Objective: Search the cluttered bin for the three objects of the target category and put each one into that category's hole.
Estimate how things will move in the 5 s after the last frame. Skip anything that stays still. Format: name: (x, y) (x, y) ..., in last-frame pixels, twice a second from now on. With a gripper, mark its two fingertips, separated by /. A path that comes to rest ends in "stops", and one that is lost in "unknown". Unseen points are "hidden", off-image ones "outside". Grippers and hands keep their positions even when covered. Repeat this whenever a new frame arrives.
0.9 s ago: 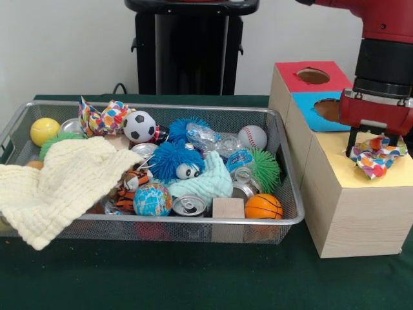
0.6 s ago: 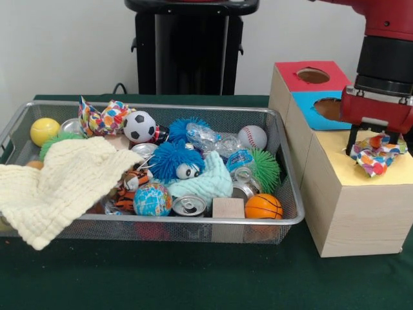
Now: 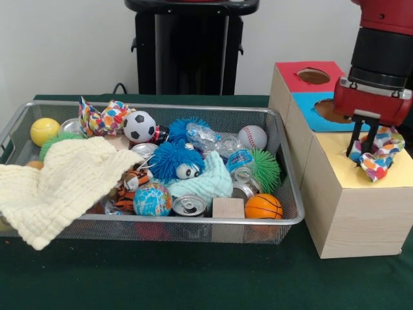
gripper: (356, 162)/(356, 162) (357, 160)/(357, 160) (384, 155)/(356, 149) (366, 147)/(339, 141) (350, 141)/(348, 140) (349, 138)/(349, 138) (349, 137)/(349, 137) (350, 137)/(350, 137) (354, 125)/(354, 125) (361, 116)/(361, 116) (362, 131)/(362, 131)

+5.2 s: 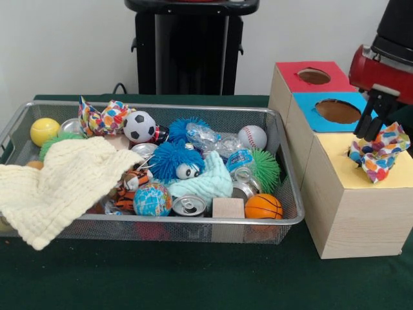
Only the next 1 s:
gripper: (364, 137)/(364, 137) (369, 148)/(369, 148) (364, 153)/(364, 153)

